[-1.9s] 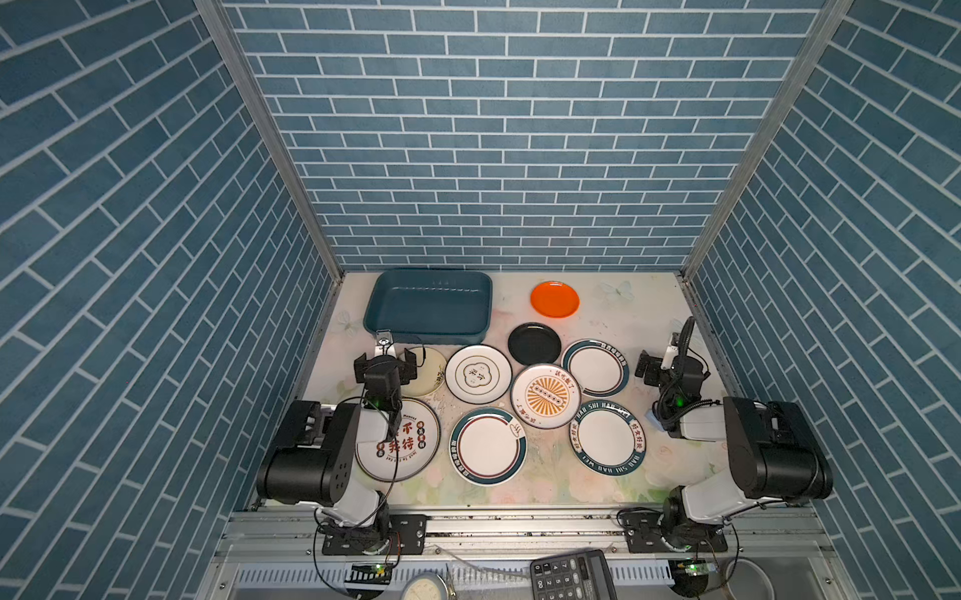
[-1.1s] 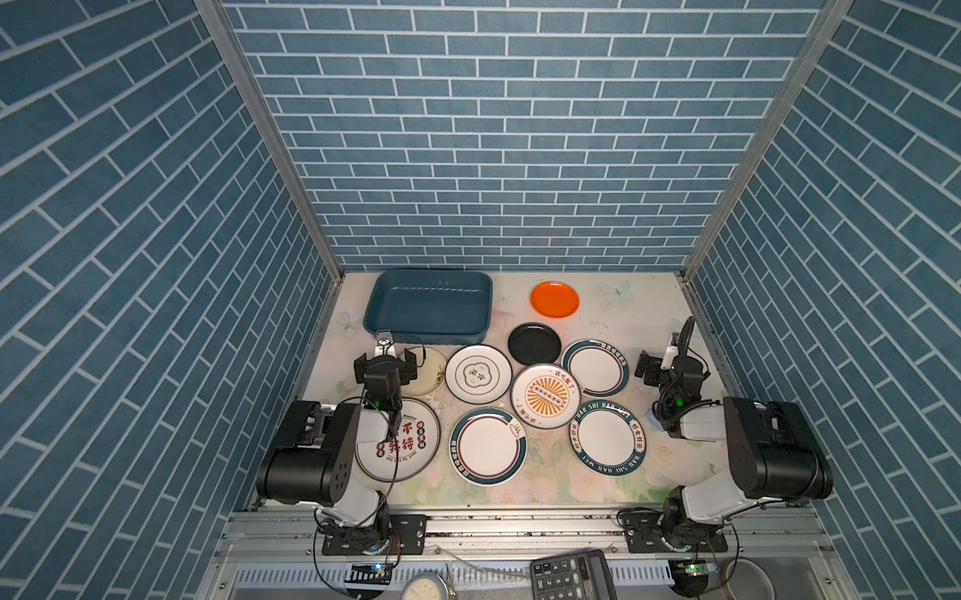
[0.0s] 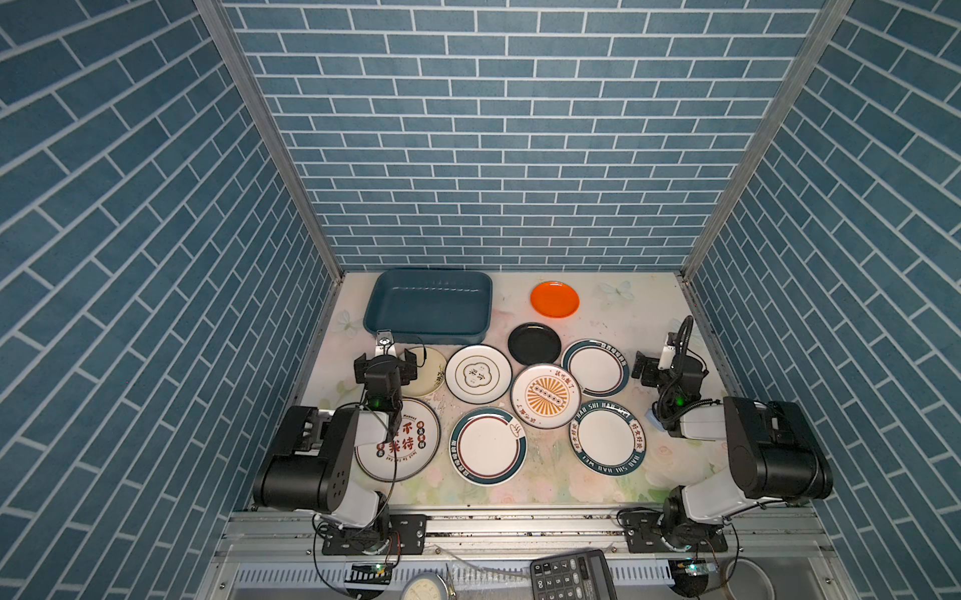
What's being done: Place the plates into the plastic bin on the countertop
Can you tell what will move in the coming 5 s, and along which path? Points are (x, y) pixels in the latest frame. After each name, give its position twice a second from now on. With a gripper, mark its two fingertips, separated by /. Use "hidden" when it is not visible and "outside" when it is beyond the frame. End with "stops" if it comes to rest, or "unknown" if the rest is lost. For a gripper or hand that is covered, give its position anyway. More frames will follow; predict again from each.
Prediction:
white plate with red characters: (398, 439) (398, 439) (398, 439) (398, 439) (398, 439) (396, 443) (395, 446) (395, 446) (383, 439) (375, 436) (368, 432)
robot's left gripper: (367, 355)/(405, 351) (366, 348)/(406, 343) (357, 382)/(400, 369) (331, 429)/(375, 405) (352, 462)/(389, 432) (374, 473)/(405, 440) (382, 471)/(409, 436) (375, 456)/(402, 422) (369, 430)/(396, 400) (362, 421)/(389, 392) (355, 410)/(383, 382)
robot's right gripper: (639, 353)/(676, 358) (655, 339)/(694, 348) (645, 345)/(677, 361) (628, 358)/(655, 374) (617, 362)/(646, 374) stops

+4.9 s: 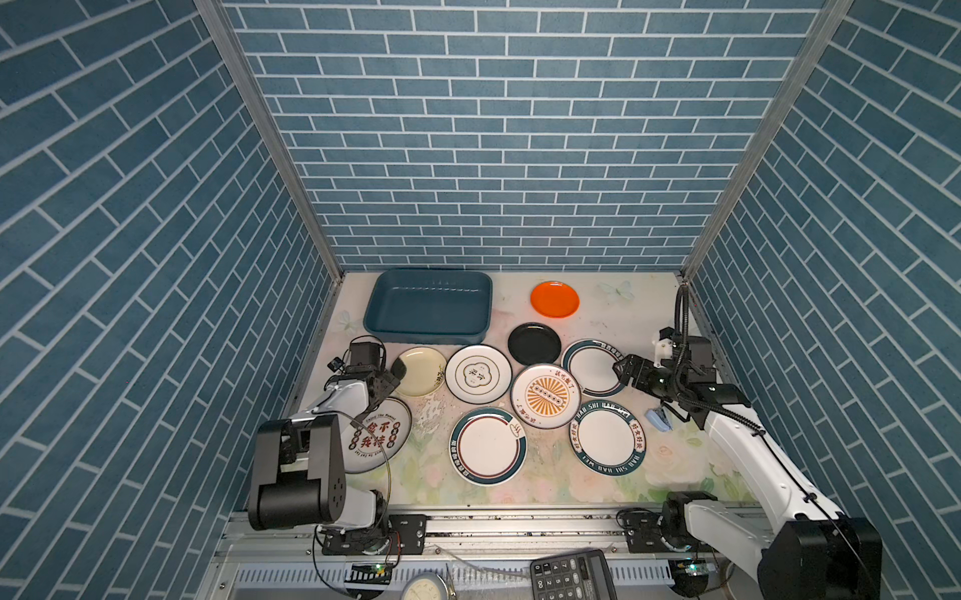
white plate with red characters: (369, 433) (361, 422) (359, 418) (359, 418) (359, 418) (359, 418) (362, 416) (361, 408) stops
robot's left gripper: (356, 413)/(384, 385) (348, 395)/(375, 368) (336, 383)/(366, 356) (322, 445)/(351, 410) (327, 478)/(351, 438) (330, 459)/(345, 427) (334, 451)/(345, 425) (338, 442)/(344, 427) (341, 442)/(345, 434) (341, 436)/(343, 432) (338, 434)/(340, 431)
robot's right gripper: (614, 366)/(643, 377) (614, 367)/(643, 379) (615, 359)/(644, 371) (611, 342)/(641, 353) (600, 339)/(632, 346) (592, 345)/(624, 350) (578, 352)/(610, 354) stops

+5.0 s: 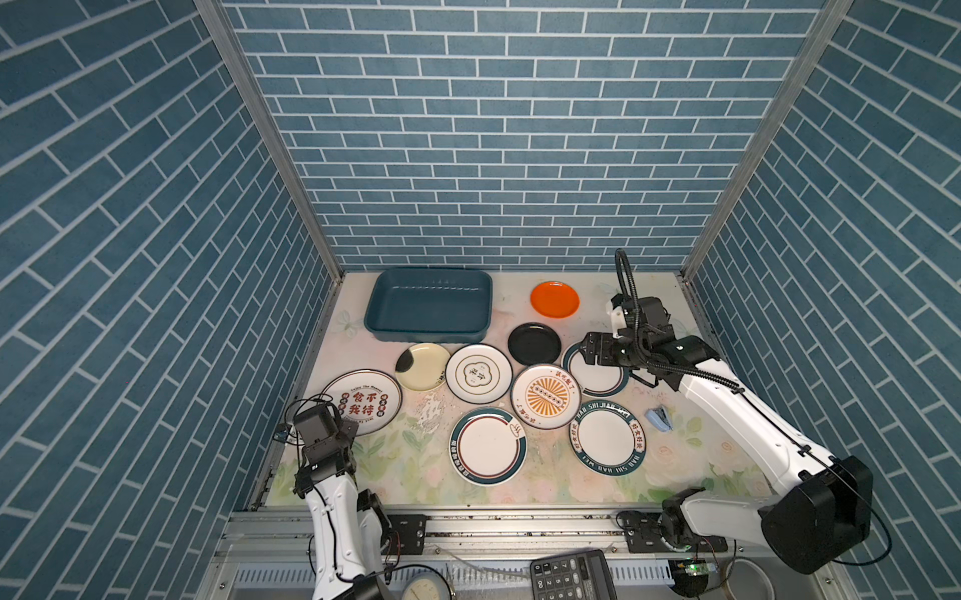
white plate with red characters: (360, 403) (358, 409) (354, 387) (365, 358) (393, 322) (407, 298) (413, 299) (419, 302) (422, 298) (423, 309) (423, 309)
robot's left gripper: (339, 435)/(340, 431) (335, 433)/(336, 431) (324, 419)/(326, 416) (327, 379)/(328, 376) (363, 340)/(365, 337) (378, 297)/(380, 296) (387, 297)/(389, 296) (394, 298)/(395, 297) (396, 296)/(399, 294) (383, 302)/(414, 286) (387, 295)/(421, 281)
robot's right gripper: (579, 347)/(611, 348) (578, 349)/(610, 351) (579, 355)/(610, 356) (581, 362)/(612, 364) (585, 361)/(617, 364) (593, 365)/(628, 368) (590, 368)/(623, 371) (587, 370)/(620, 373) (578, 370)/(609, 373) (582, 371)/(614, 375) (587, 368)/(622, 373)

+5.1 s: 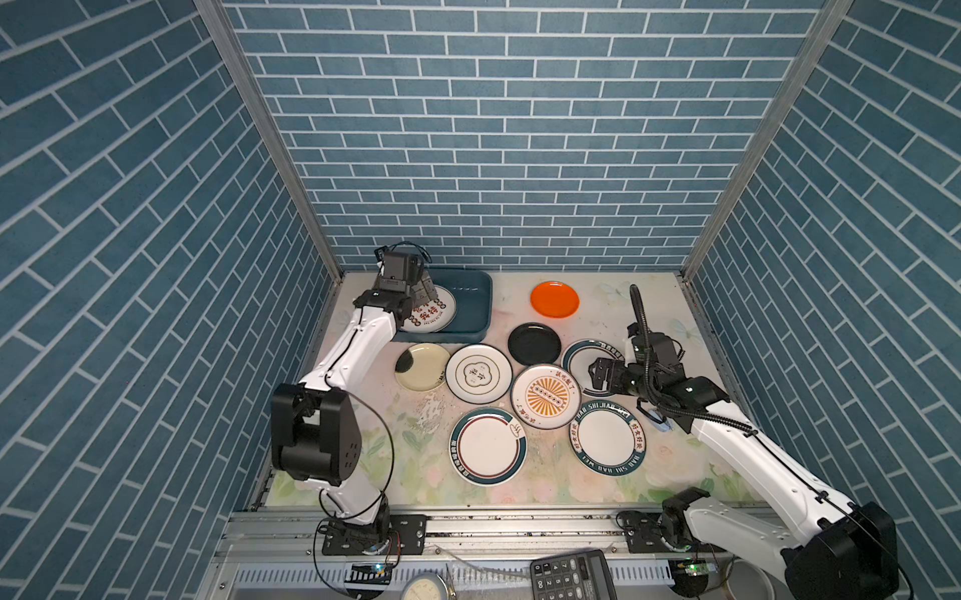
robot's left gripper: (388, 298)/(424, 284) (393, 327)/(428, 311) (405, 360)/(437, 347) (434, 355)/(458, 346) (440, 354)/(462, 345) stops
robot's right gripper: (590, 368)/(626, 373) (606, 357)/(644, 365) (632, 340)/(667, 355) (626, 348)/(653, 368) (617, 350)/(639, 369) (614, 363)/(635, 381) (610, 366)/(627, 381) (614, 370)/(622, 377) (617, 371)/(619, 373) (622, 367)/(624, 368) (634, 368)/(635, 369)

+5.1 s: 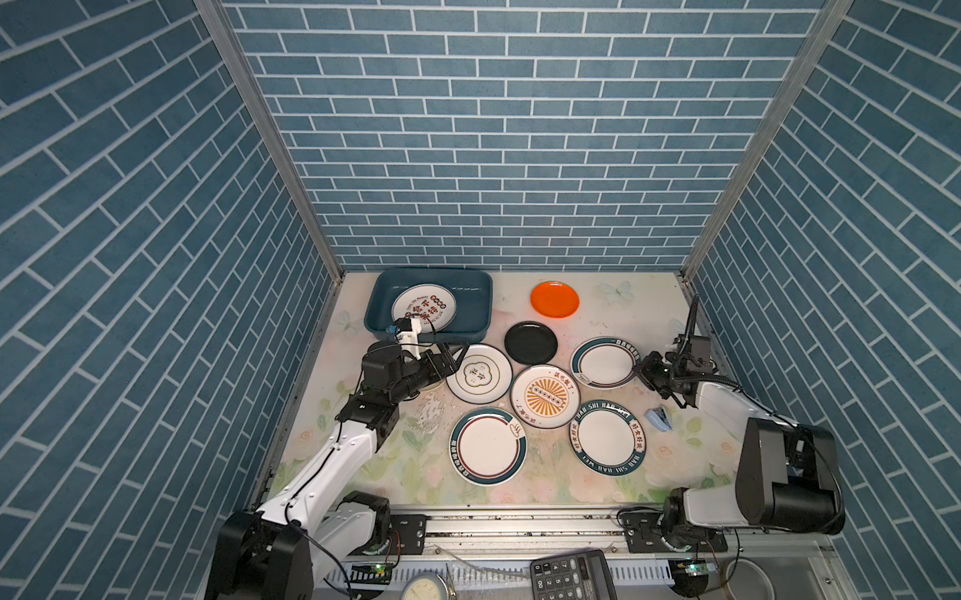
white plate with green and red rim: (605, 361) (608, 348) (583, 344) (559, 341) (551, 345) (544, 346) (541, 346) (538, 346) (489, 319) (432, 302) (411, 290)
robot's left gripper: (446, 355)/(468, 345) (453, 355)/(475, 345) (471, 354)/(492, 346) (485, 358)/(503, 350) (499, 355)/(512, 347) (512, 351)/(518, 346) (520, 342)/(521, 341) (517, 342)/(518, 341) (487, 309)/(489, 308) (409, 300)/(412, 299) (396, 296)/(398, 294)
robot's right gripper: (634, 368)/(635, 369) (638, 355)/(639, 356) (616, 346)/(618, 347) (589, 340)/(590, 341) (582, 343)/(583, 344) (575, 343)/(576, 343) (572, 343)/(573, 344) (566, 341)/(577, 346) (573, 351)/(592, 352) (575, 361)/(597, 359) (572, 367)/(594, 364)

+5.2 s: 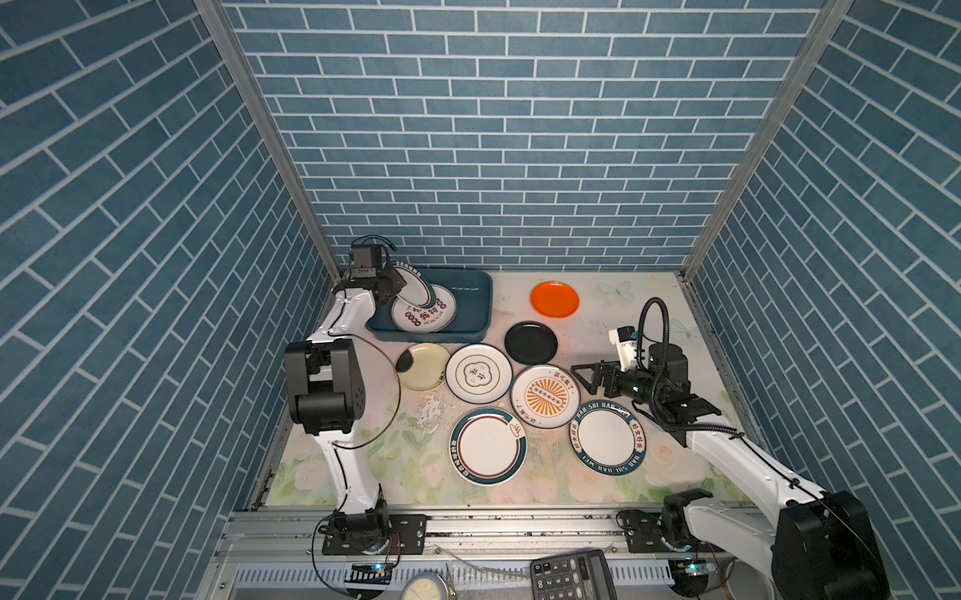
white plate with green and red rim: (408, 285) (412, 294) (417, 301) (425, 305) stops
robot's left gripper: (392, 284)/(394, 282) (396, 295)/(398, 294) (391, 302)/(400, 298) (382, 309)/(408, 296) (372, 299)/(408, 284) (377, 356)/(413, 338) (390, 396)/(426, 380) (406, 434)/(438, 417) (429, 432)/(448, 420) (438, 431)/(454, 421) (444, 438)/(456, 430)
robot's right gripper: (572, 369)/(594, 366) (571, 370)/(593, 368) (572, 370)/(595, 369) (573, 368)/(597, 367) (578, 365)/(603, 364) (587, 369)/(613, 370) (589, 367)/(614, 372) (579, 355)/(601, 367) (570, 357)/(591, 370) stops

